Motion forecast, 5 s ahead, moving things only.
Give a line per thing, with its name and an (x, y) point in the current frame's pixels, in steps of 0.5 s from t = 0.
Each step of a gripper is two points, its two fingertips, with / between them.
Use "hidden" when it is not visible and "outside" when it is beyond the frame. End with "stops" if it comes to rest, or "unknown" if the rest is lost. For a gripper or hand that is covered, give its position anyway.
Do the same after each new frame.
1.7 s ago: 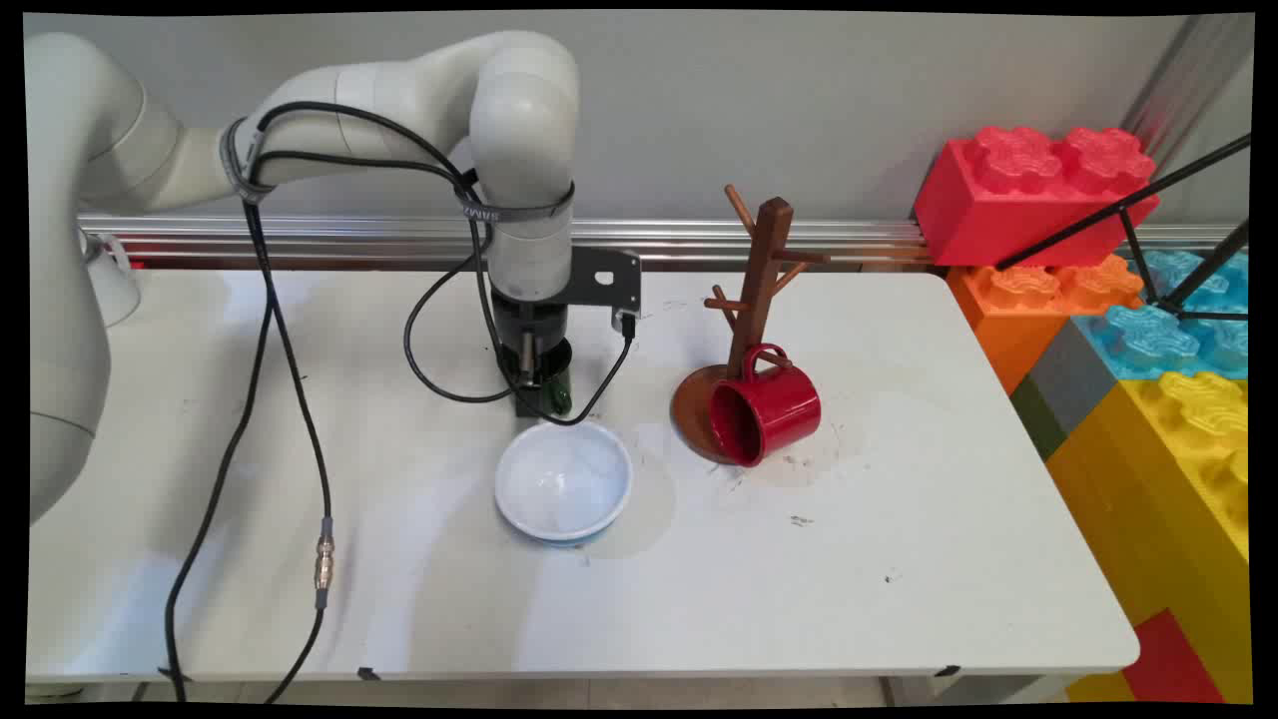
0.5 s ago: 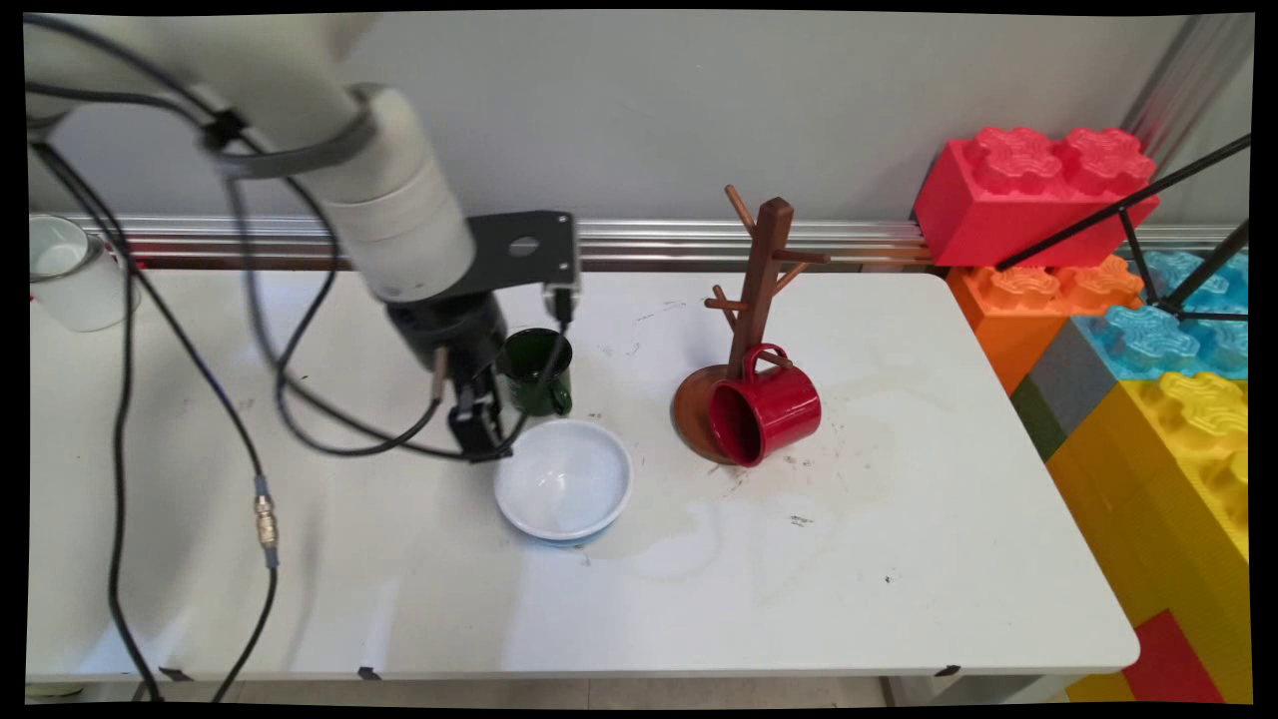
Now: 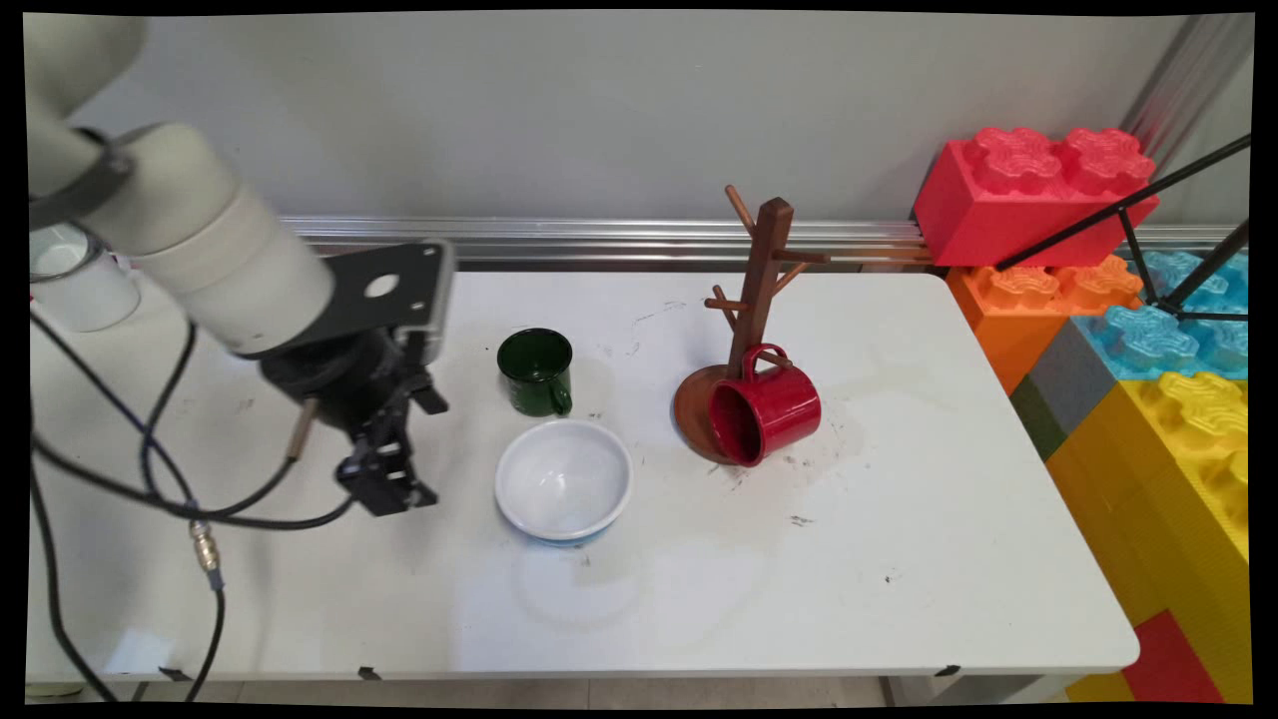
robot gripper: (429, 499)/(439, 407) (411, 520)/(426, 428) (394, 541)/(412, 449) (427, 540)/(441, 450) (622, 472)/(602, 394) (682, 463)/(643, 399) (706, 469)/(659, 415) (730, 465)/(680, 415) (754, 466)/(699, 421) (777, 466)/(717, 425) (794, 460)/(735, 422)

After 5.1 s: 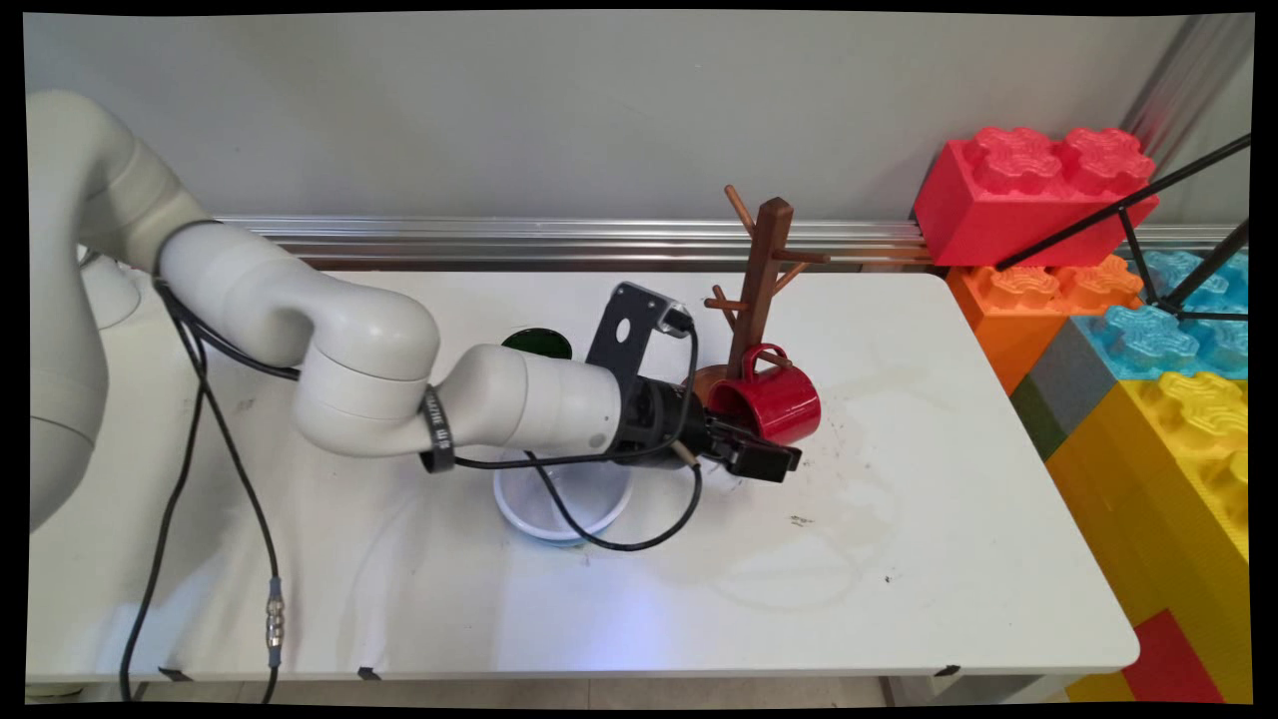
red mug: (765, 411) (765, 411) (765, 411) (767, 410) (774, 409) (784, 406) (799, 406) (812, 433) (821, 448) (826, 454) (824, 459)
robot gripper: (797, 459)/(737, 421) (812, 454)/(752, 418) (821, 447)/(761, 413) (811, 440)/(774, 419) (801, 439)/(779, 426) (800, 437)/(787, 429) (815, 439)/(801, 431) (826, 471)/(812, 462) (830, 492)/(816, 482) (830, 502)/(816, 492) (825, 508)/(811, 498)

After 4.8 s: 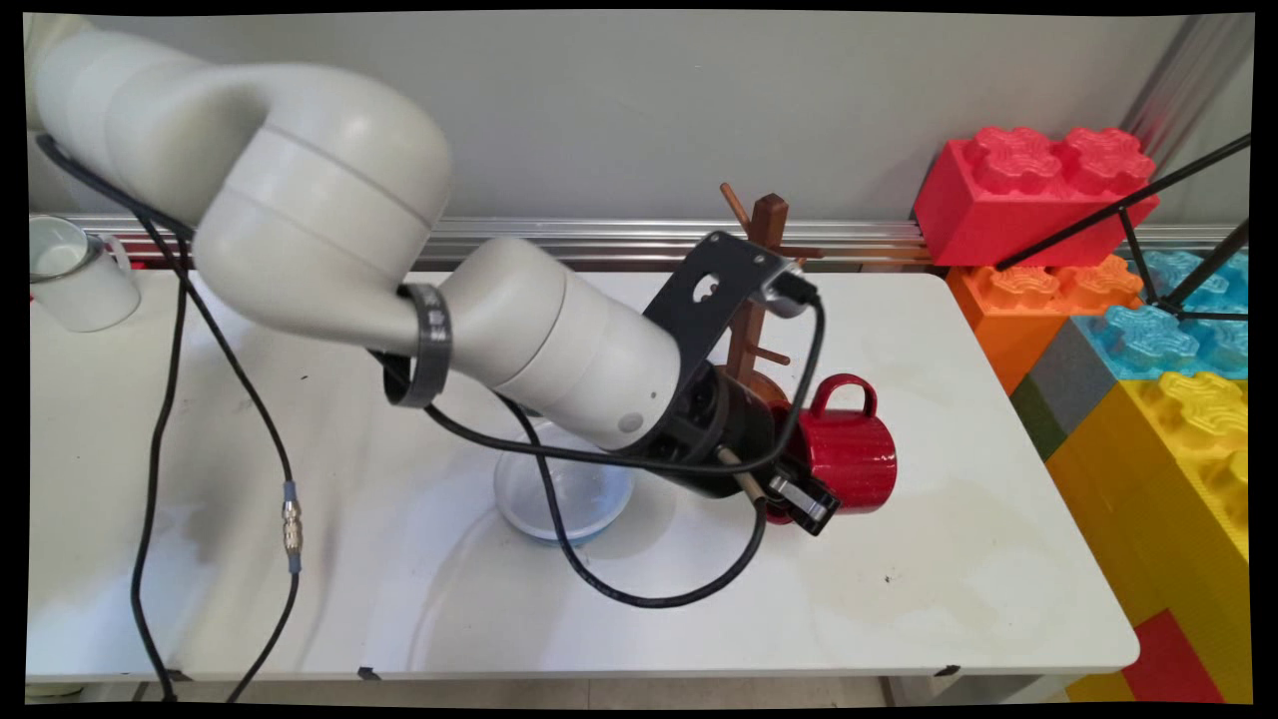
red mug: (829, 457) (816, 461) (803, 464) (784, 471) (747, 486) (731, 499) (723, 508) (715, 514) (710, 520) stops
robot gripper: (829, 507)/(815, 497) (819, 509)/(806, 499) (810, 510)/(798, 500) (796, 514)/(784, 504) (768, 528)/(757, 518) (752, 540)/(743, 530) (743, 547)/(733, 537) (733, 553)/(723, 543) (729, 558)/(719, 548) (735, 566)/(715, 546) (763, 590)/(697, 519)

